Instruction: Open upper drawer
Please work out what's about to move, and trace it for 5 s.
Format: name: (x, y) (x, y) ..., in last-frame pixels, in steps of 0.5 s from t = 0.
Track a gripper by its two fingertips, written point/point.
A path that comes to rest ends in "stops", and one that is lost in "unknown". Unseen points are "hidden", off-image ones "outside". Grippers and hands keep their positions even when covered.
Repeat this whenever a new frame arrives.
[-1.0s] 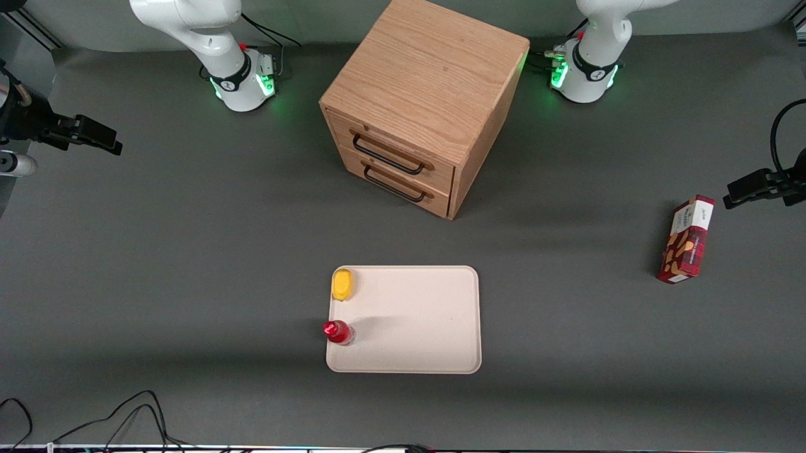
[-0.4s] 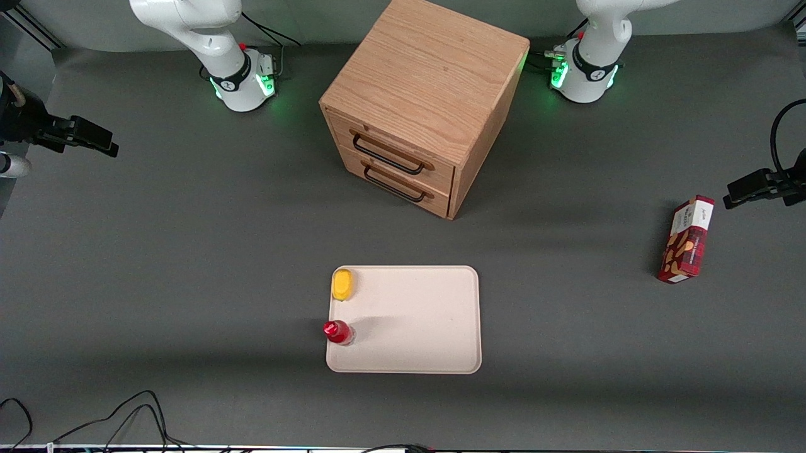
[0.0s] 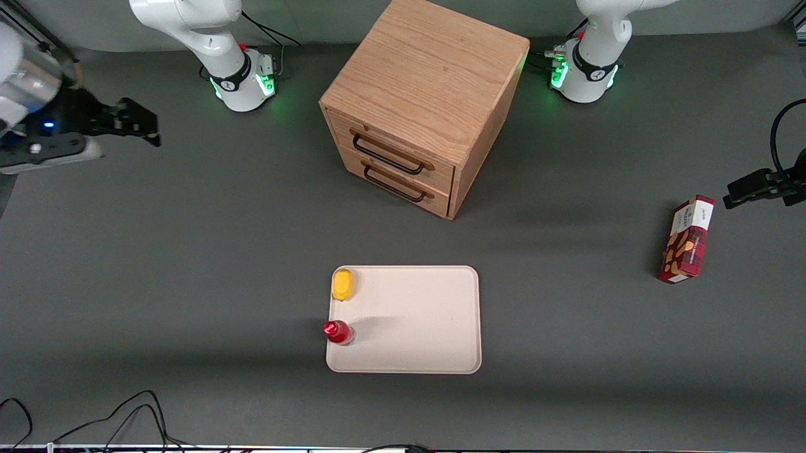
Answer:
upper wooden drawer with black handle: (412, 115) (412, 115) (412, 115) (412, 115) (412, 115) (412, 115) (400, 135) (386, 158) (379, 172) (369, 188) (365, 195)
gripper: (103, 153)/(155, 143) (236, 170)/(274, 140) (337, 196)/(363, 165) (362, 190)/(384, 160) (368, 184)/(388, 152) (367, 191)/(386, 159) (353, 221)/(374, 190) (340, 242)/(363, 212) (329, 259)/(352, 229) (314, 276)/(337, 245) (310, 281)/(332, 250)

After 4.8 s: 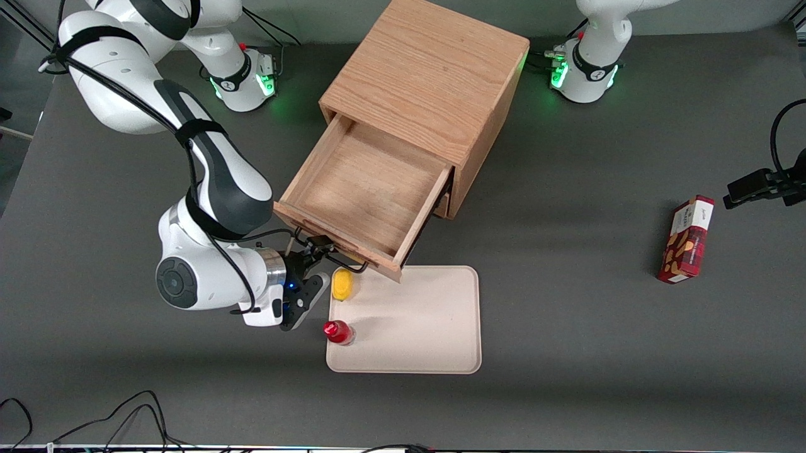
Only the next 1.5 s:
gripper: (313, 282)/(335, 251) (305, 278)/(327, 246) (268, 251)/(298, 214) (169, 169)/(220, 145)

